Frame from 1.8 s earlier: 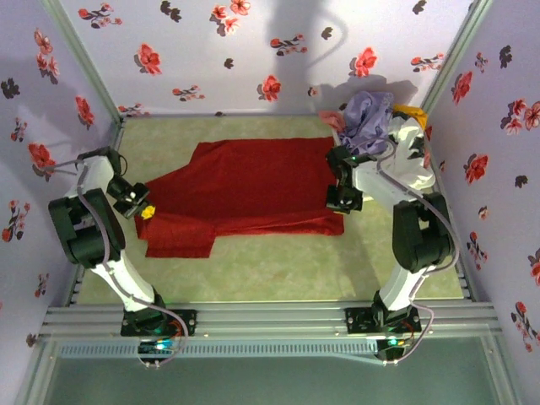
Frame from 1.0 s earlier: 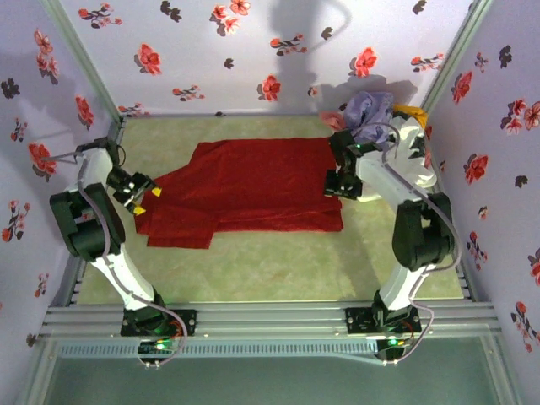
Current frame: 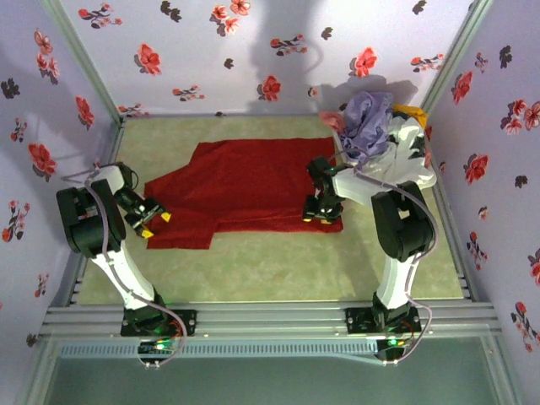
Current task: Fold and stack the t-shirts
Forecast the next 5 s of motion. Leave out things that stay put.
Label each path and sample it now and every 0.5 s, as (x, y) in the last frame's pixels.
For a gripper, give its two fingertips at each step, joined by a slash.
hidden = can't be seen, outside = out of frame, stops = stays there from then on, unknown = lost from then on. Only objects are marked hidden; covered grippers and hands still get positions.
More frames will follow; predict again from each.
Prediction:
robot's left gripper: (153, 234)/(166, 222) (149, 248)/(164, 235) (142, 248)/(157, 235) (148, 259)/(158, 249) (152, 256)/(156, 252) (153, 247)/(155, 246) (150, 251)/(157, 244) (149, 259)/(156, 253) (154, 264)/(159, 259) (158, 259)/(158, 258) (153, 218)/(154, 217)
robot's right gripper: (308, 220)/(322, 222) (310, 229)/(324, 232) (279, 226)/(294, 227) (216, 243)/(229, 244) (198, 251)/(211, 253) (198, 252)/(210, 254) (206, 253)/(207, 253) (204, 254)/(205, 254) (205, 253)/(205, 253) (202, 247)/(202, 247) (205, 217)/(205, 217)

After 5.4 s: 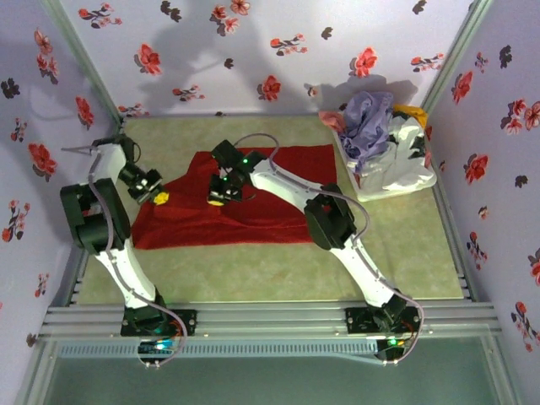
robot's left gripper: (165, 200)/(166, 200) (172, 193)/(172, 193) (171, 187)/(174, 184) (172, 194)/(183, 180) (187, 200)/(198, 185) (190, 183)/(200, 168) (204, 165)/(213, 151) (168, 212)/(180, 201) (161, 234)/(173, 224) (157, 234)/(171, 225) (155, 236)/(169, 225)
robot's right gripper: (212, 202)/(212, 202) (218, 198)/(218, 198) (216, 185)/(225, 189) (231, 185)/(243, 189) (250, 190)/(263, 194) (265, 199)/(279, 204) (277, 197)/(290, 202) (290, 218)/(304, 223) (297, 232)/(312, 237) (305, 236)/(320, 241) (310, 239)/(325, 245)

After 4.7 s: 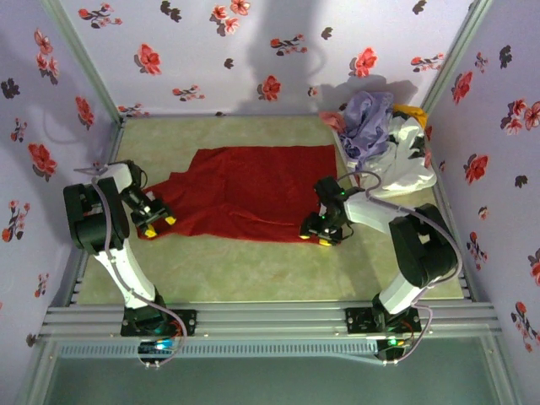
red t-shirt: (250, 195) (250, 200) (250, 205) (250, 205) (252, 204) stops
robot's left gripper: (157, 234)/(171, 225) (152, 237)/(166, 226) (150, 234)/(164, 222) (203, 227)/(219, 215) (246, 233)/(261, 221) (260, 223)/(276, 211) (244, 244)/(261, 232) (240, 243)/(258, 231) (260, 228)/(278, 217) (265, 217)/(282, 205) (197, 213)/(217, 202)
robot's right gripper: (305, 237)/(320, 242) (312, 240)/(327, 247) (315, 238)/(331, 246) (315, 225)/(336, 236) (319, 217)/(338, 231) (319, 219)/(338, 233) (318, 219)/(337, 233) (317, 202)/(335, 216) (319, 198)/(337, 211) (321, 200)/(340, 213) (317, 222)/(335, 232)

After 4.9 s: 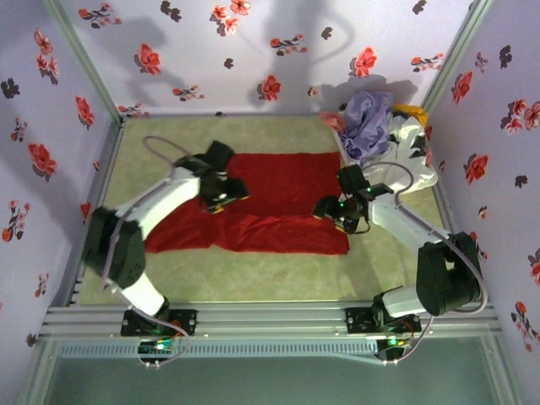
red t-shirt: (255, 206) (255, 206) (255, 206) (256, 209) (256, 217) (256, 217) (256, 220) (256, 224) (255, 232) stops
robot's left gripper: (223, 207)/(243, 197) (151, 247)/(169, 231) (159, 248)/(176, 233) (155, 251)/(172, 235) (146, 251)/(165, 235) (170, 231)/(188, 218) (177, 241)/(194, 227) (175, 246)/(191, 230) (165, 236)/(183, 220) (179, 195)/(194, 188) (196, 192)/(209, 187)
robot's right gripper: (318, 215)/(337, 226) (310, 231)/(329, 240) (301, 230)/(320, 239) (306, 236)/(325, 246) (310, 242)/(331, 252) (293, 211)/(314, 221) (292, 226)/(312, 235) (292, 238)/(311, 247) (294, 234)/(314, 242) (288, 217)/(309, 225) (290, 218)/(311, 226)

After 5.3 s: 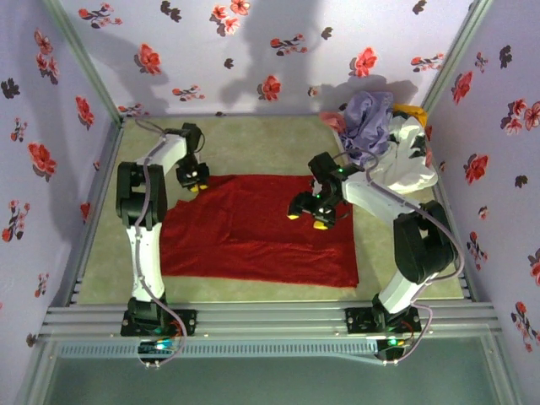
red t-shirt: (255, 232) (253, 227) (252, 225) (252, 224) (252, 224) (252, 224) (252, 224) (250, 222) (249, 219) stops
robot's left gripper: (198, 190)/(202, 189) (201, 159)/(203, 159) (210, 153)/(211, 153) (216, 145)/(226, 152) (189, 159)/(204, 162) (178, 187)/(191, 182) (185, 182)/(192, 180) (184, 166)/(185, 165) (184, 132)/(185, 132) (194, 120)/(195, 120) (206, 116)/(207, 116)
robot's right gripper: (293, 217)/(314, 225) (297, 220)/(318, 228) (299, 226)/(320, 234) (299, 217)/(320, 225) (299, 218)/(321, 226) (297, 215)/(318, 223) (301, 217)/(322, 225) (302, 195)/(324, 203) (311, 179)/(325, 179) (316, 175)/(329, 174) (319, 180)/(330, 179)

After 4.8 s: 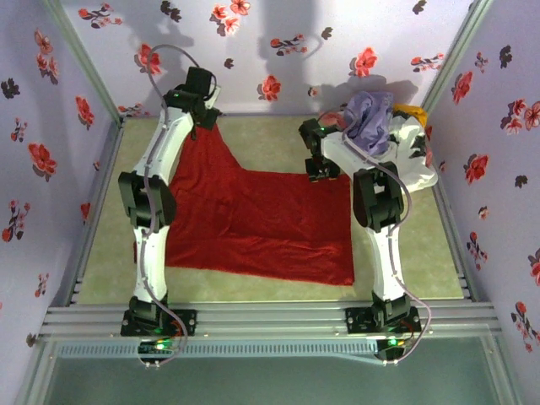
red t-shirt: (248, 217) (248, 218) (248, 219) (248, 220) (248, 222) (247, 225) (247, 229) (246, 234) stops
robot's left gripper: (201, 118)/(202, 118) (207, 123)/(207, 124) (204, 137)/(204, 137) (189, 138)/(190, 138) (183, 146)/(184, 146) (175, 158)/(176, 159) (172, 171)/(173, 171) (171, 195)/(171, 195) (171, 200)/(172, 200) (168, 204)/(168, 204) (160, 198)/(161, 198)
robot's right gripper: (318, 180)/(330, 178) (322, 178)/(332, 176) (323, 178)/(329, 177) (326, 180)/(326, 180) (327, 181)/(327, 181) (325, 200)/(326, 200) (326, 216)/(326, 216) (322, 227)/(331, 227) (333, 217)/(346, 218) (334, 230)/(347, 233) (335, 230)/(347, 232)

